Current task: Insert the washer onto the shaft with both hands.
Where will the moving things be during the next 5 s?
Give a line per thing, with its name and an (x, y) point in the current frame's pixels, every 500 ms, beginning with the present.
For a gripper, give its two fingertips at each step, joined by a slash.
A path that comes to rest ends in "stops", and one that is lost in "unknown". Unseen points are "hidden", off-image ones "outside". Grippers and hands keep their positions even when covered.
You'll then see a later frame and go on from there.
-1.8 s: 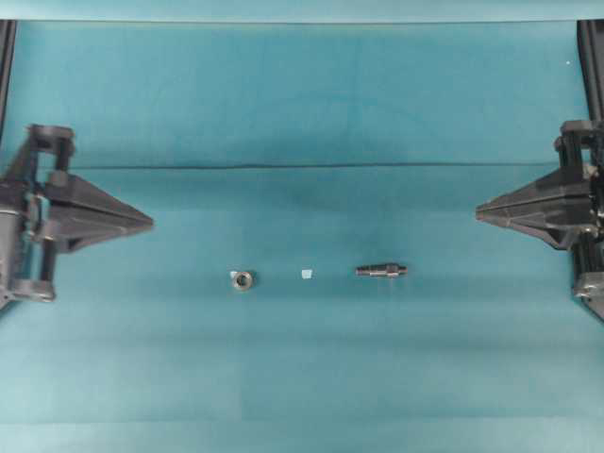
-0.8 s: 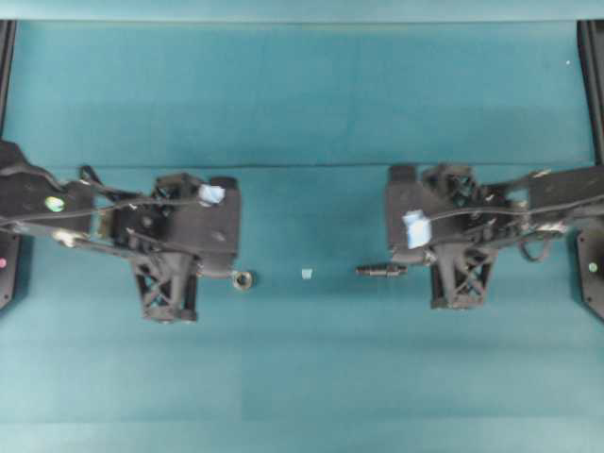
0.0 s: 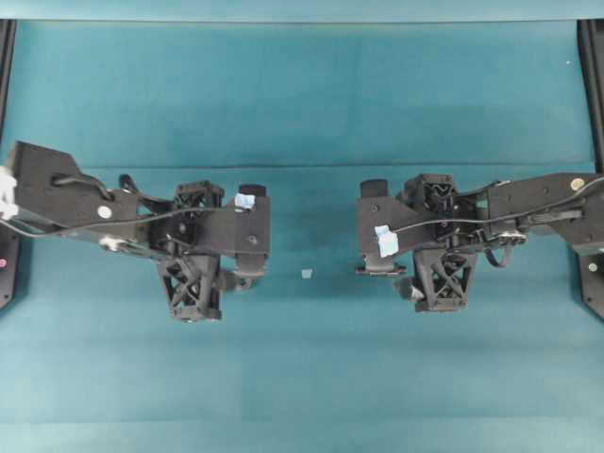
metal washer: (243, 280) (243, 280) (243, 280) (243, 280) (243, 280) hidden hidden hidden hidden (259, 280) (279, 276)
dark metal shaft: (381, 270) (381, 270) hidden hidden hidden hidden (380, 270) (380, 270) (375, 272) (370, 275) (369, 283)
robot's left gripper: (246, 253)/(246, 280) (250, 248)/(249, 300) (248, 253)/(248, 303) (252, 254)/(252, 303) (251, 263)/(253, 295) (248, 274)/(249, 295) (247, 274)/(248, 296) (245, 274)/(246, 295) (248, 274)/(248, 296) (268, 268)/(268, 291) (284, 261)/(283, 286)
robot's right gripper: (395, 278)/(392, 238) (396, 288)/(392, 236) (391, 292)/(387, 242) (388, 293)/(384, 243) (387, 278)/(386, 259) (386, 270)/(386, 261) (387, 265)/(387, 259) (387, 267)/(387, 262) (375, 262)/(376, 256) (376, 275)/(377, 270) (377, 291)/(376, 285)

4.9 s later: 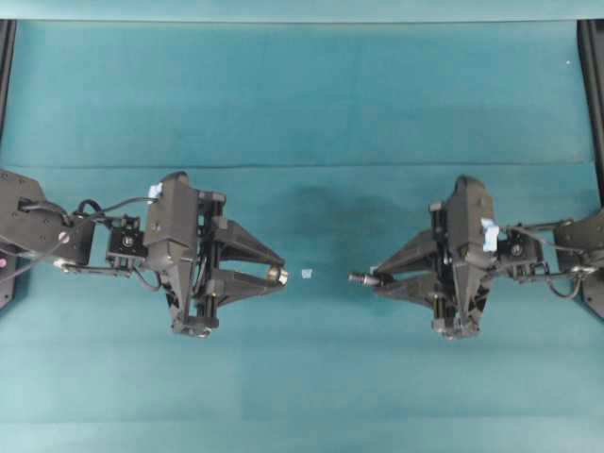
metal washer: (277, 276) (294, 280) (306, 284) (319, 288) (327, 291) (330, 294) (334, 293) stops
dark metal shaft: (373, 280) (352, 295) (348, 294) (343, 293) (339, 293) (336, 294) (337, 294) stops
robot's left gripper: (282, 261)/(281, 286) (298, 267)/(297, 291) (316, 272)/(316, 296) (328, 275)/(328, 299) (330, 277)/(330, 300) (337, 281)/(337, 305) (343, 280)/(343, 304) (356, 277)/(357, 299) (354, 277)/(355, 299) (350, 274)/(351, 303) (344, 254)/(348, 311)
robot's right gripper: (379, 285)/(378, 280) (357, 298)/(357, 292) (352, 296)/(352, 290) (345, 297)/(345, 291) stops

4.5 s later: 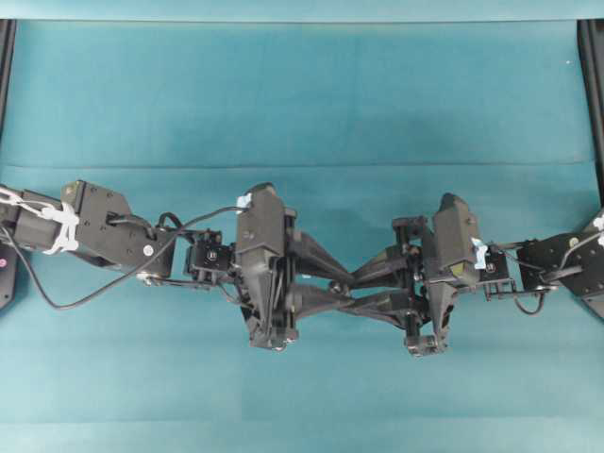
robot's left gripper: (349, 273)/(351, 304) (344, 254)/(348, 311) (288, 241)/(290, 299) (221, 236)/(221, 294) (197, 230)/(195, 289) stops

